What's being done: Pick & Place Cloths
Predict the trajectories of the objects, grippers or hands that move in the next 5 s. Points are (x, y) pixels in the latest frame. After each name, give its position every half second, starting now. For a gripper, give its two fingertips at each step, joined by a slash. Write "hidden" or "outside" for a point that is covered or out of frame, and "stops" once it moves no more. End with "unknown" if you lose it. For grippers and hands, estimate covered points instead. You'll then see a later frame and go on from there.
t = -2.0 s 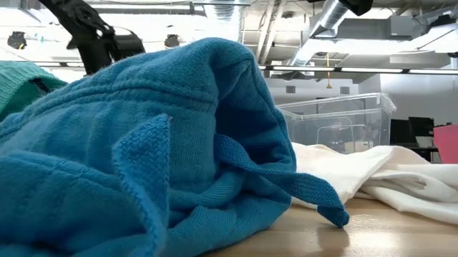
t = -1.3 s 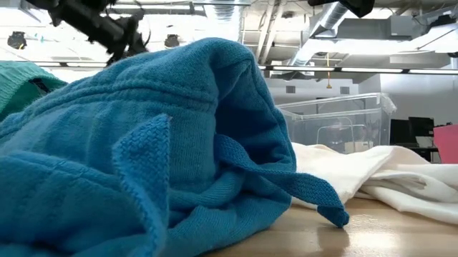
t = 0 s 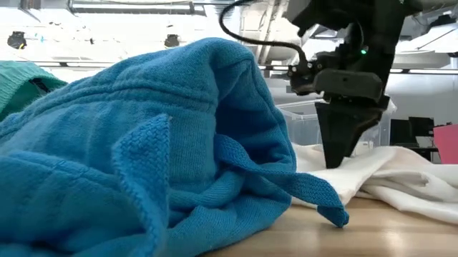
white cloth: (376, 180) (359, 145) (334, 99) (324, 75) (338, 95) (332, 127) (330, 144) stops
robot's left gripper: outside outside outside outside outside outside outside outside outside outside (24, 134)/outside
robot's right gripper: (330, 165)/(337, 163) (322, 121)/(322, 121) (318, 40)/(318, 40) (332, 34)/(332, 34) (336, 56)/(336, 56) (331, 70)/(332, 70) (332, 62)/(342, 64) (330, 56)/(339, 59) (327, 54)/(336, 58) (325, 53)/(335, 58) (322, 52)/(332, 57)

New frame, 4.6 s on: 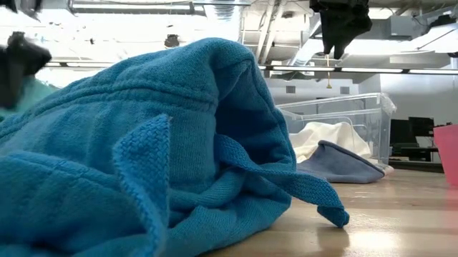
mint green shorts: (18, 119) hidden hidden hidden (7, 143) (39, 132) (125, 77) (198, 68) (241, 53) (238, 36) (233, 29)
blue drawstring shorts: (140, 157) (140, 157) (141, 157) (145, 157) (159, 156) (172, 154) (190, 151) stops
robot's left gripper: outside (23, 141)/outside (6, 175)/outside outside outside (78, 123)/(77, 121) (165, 46)/(165, 44) (215, 30)/(216, 29) (240, 26)/(240, 25) (237, 12)/(238, 11) outside
robot's right gripper: (325, 53)/(335, 58) (322, 52)/(332, 57) (322, 52)/(332, 57) (322, 52)/(332, 57) (322, 52)/(332, 57) (314, 32)/(324, 41) outside/(317, 2) outside outside outside (241, 4)/(247, 12)

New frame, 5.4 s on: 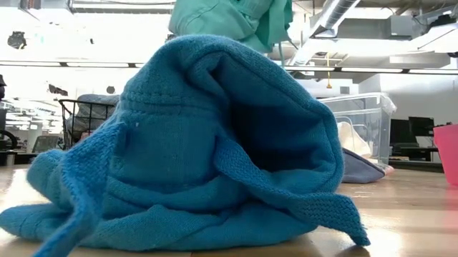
mint green shorts: (231, 23) (233, 20) (295, 35) (330, 55) (326, 82) (322, 109) (321, 124) (324, 129) (328, 130) stops
clear plastic bin: (333, 133) (333, 133) (333, 133) (331, 133) (325, 132) (319, 132) (316, 132) (316, 132) (320, 132) stops
robot's right gripper: outside/(240, 5) outside/(242, 1) (300, 20)/(302, 20) (333, 56)/(333, 55) (315, 91)/(315, 91) (300, 107)/(301, 108) (295, 137)/(296, 137) (310, 131)/(309, 132) (313, 150)/(312, 150) (314, 137)/(309, 137) (308, 105)/(304, 106)

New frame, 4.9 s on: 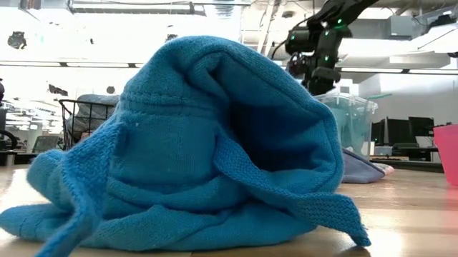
mint green shorts: (331, 128) (331, 128) (332, 128) (333, 127) (333, 128) (333, 131) (336, 134) (345, 133) (345, 132) (346, 133) (348, 139)
clear plastic bin: (321, 132) (322, 132) (322, 132) (322, 132) (322, 132) (322, 132) (325, 132) (336, 131) (336, 131) (337, 131) (340, 131)
robot's right gripper: (310, 113)/(305, 113) (329, 99)/(324, 103) (332, 64)/(333, 85) (328, 11)/(327, 47) (289, 61)/(295, 66) (309, 127)/(310, 127) (312, 133)/(312, 133) (311, 118)/(311, 118) (296, 96)/(296, 96) (292, 88)/(292, 88) (318, 132)/(318, 132)

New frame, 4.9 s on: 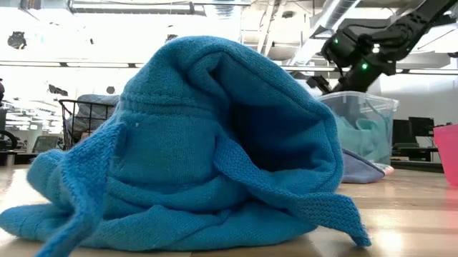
blue drawstring shorts: (190, 151) (190, 151) (190, 151) (190, 151) (190, 151) (190, 151) (185, 160) (179, 171) (185, 175) (258, 89) (237, 39)
robot's left gripper: outside outside outside outside (182, 41)/(169, 22) (192, 56)/(187, 16) (219, 44)/outside (219, 170)/(163, 170) (192, 207)/(187, 209) (227, 49)/(227, 49) (219, 6)/(219, 6)
robot's right gripper: (315, 125)/(315, 125) (323, 160)/(323, 160) (319, 138)/(320, 138) (306, 86)/(317, 95) (289, 23)/(297, 39) (283, 5)/(291, 26) outside/(292, 16) outside/(297, 4) outside outside/(300, 1) outside/(260, 24)

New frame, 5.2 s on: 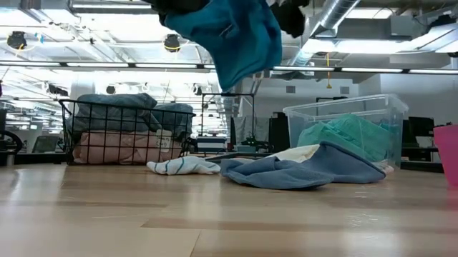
blue drawstring shorts: (233, 34) (229, 34) (236, 37) (291, 56) (340, 92) (354, 116) (354, 112) (354, 112) (355, 120) stops
robot's left gripper: (219, 10)/(219, 9) (219, 14)/(219, 13) (219, 13)/(221, 11) outside outside outside outside outside outside (186, 7)/outside (195, 83)/(194, 77)
robot's right gripper: outside/(246, 27) (221, 5)/(234, 33) (223, 19)/(225, 22) (283, 42)/(285, 43) (329, 85)/(331, 85) (349, 121)/(354, 121) (345, 102)/(367, 99) (333, 81)/(345, 82) (356, 128)/(357, 128) (338, 111)/(342, 111) (324, 72)/(339, 78)

